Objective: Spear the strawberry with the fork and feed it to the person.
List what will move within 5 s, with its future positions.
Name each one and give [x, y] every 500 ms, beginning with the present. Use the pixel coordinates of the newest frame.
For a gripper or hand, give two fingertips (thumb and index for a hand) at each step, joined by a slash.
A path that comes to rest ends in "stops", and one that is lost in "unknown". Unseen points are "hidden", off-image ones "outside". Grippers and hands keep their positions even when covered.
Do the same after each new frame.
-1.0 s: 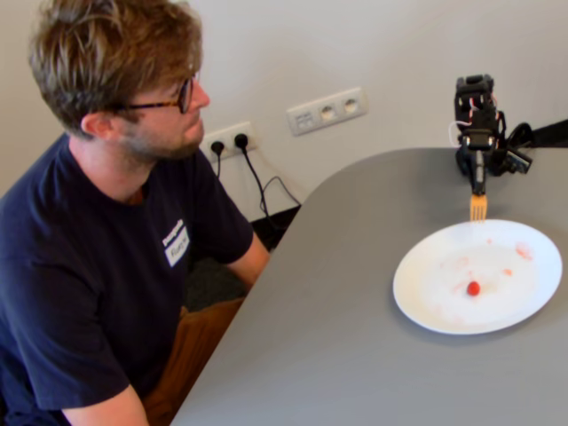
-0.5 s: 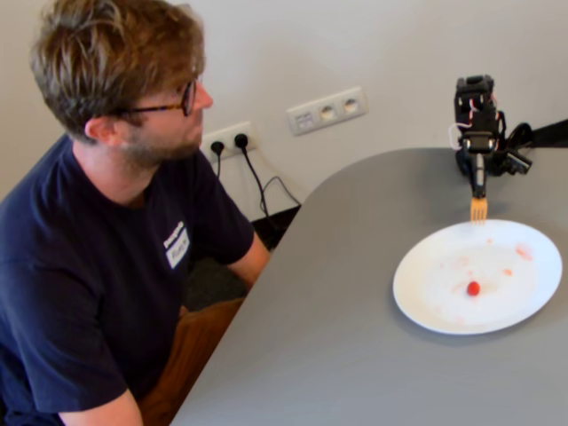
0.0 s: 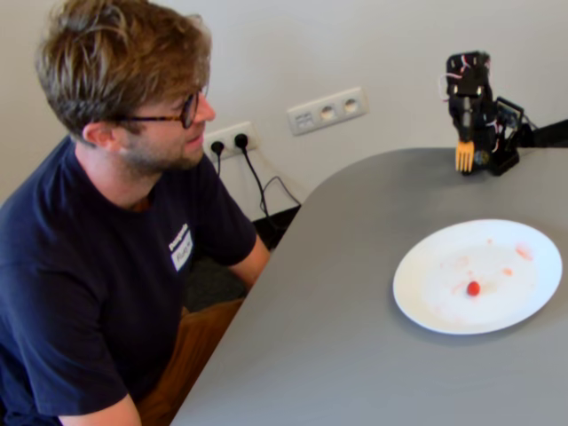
small red strawberry: [473, 288] [473, 288] [473, 288] [473, 288] [474, 284] [463, 265] [445, 237] [382, 190] [290, 131] [234, 113] hidden
orange plastic fork: [465, 145] [471, 222] [474, 248] [475, 256] [476, 259] [466, 242] [448, 214] [392, 171] [310, 120] [256, 103] [241, 105]
black robot gripper: [465, 143]/[467, 138] [471, 220]/[473, 215] [473, 246]/[475, 241] [474, 255]/[475, 250] [475, 258]/[477, 254] [465, 241]/[468, 237] [448, 212]/[451, 208] [391, 169]/[394, 169] [308, 117]/[310, 123] [256, 101]/[257, 109] [238, 103]/[240, 112]
human hand: outside outside outside outside outside outside outside outside [563, 57]/[558, 53] [547, 60]/[541, 57] [527, 67]/[522, 63]

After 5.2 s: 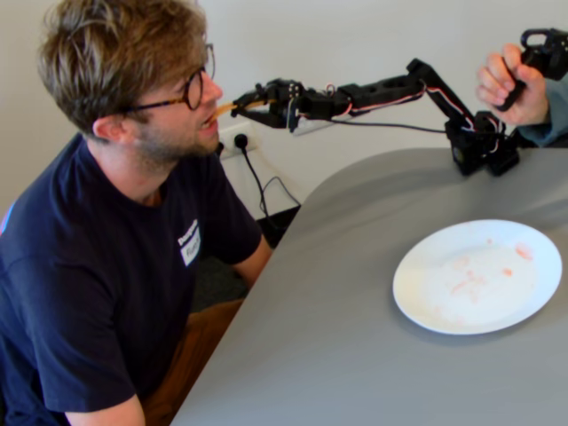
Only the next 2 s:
orange plastic fork: [236, 106] [248, 118] [261, 130] [345, 123] [396, 118]
black robot gripper: [233, 104]/[234, 112] [245, 117]/[248, 124] [257, 130]/[262, 137] [340, 121]/[345, 129] [390, 116]/[395, 125]
human hand: [520, 70]/[516, 66] [544, 79]/[540, 79] [566, 89]/[564, 93] outside outside

